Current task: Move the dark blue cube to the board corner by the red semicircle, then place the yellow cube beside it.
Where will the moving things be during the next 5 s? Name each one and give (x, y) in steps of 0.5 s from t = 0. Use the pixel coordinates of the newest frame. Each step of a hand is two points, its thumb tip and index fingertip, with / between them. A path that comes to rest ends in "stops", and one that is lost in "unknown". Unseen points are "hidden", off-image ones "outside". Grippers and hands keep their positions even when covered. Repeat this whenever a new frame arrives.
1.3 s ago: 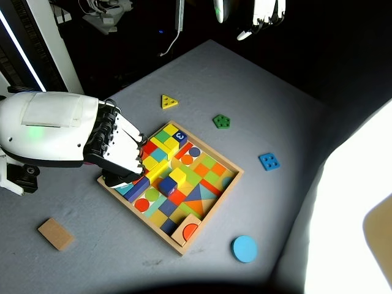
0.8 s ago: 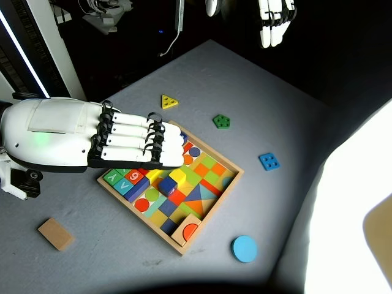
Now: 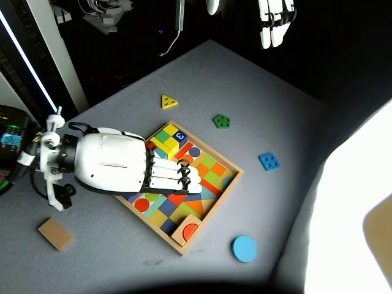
left robot hand: (154, 171)/(195, 173) (157, 177)/(194, 176) (159, 181)/(191, 178) (159, 189)/(187, 185) (157, 204)/(187, 203) (160, 215)/(190, 218) (162, 209)/(197, 217) (164, 198)/(205, 213) (164, 173)/(205, 182) (167, 169)/(206, 169) (169, 171)/(204, 168)

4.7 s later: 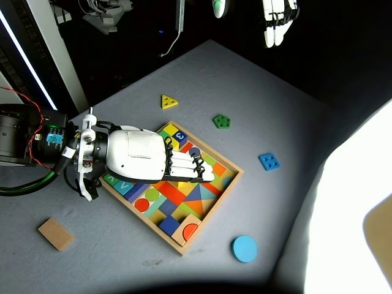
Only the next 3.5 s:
yellow cube: (178, 178) (178, 178) hidden hidden hidden (180, 214) hidden (179, 215)
left robot hand: (168, 170)/(206, 167) (170, 172)/(202, 168) (172, 186)/(203, 185) (173, 201)/(205, 202) (173, 208)/(206, 213) (171, 207)/(205, 219) (171, 188)/(213, 206) (160, 168)/(194, 186)

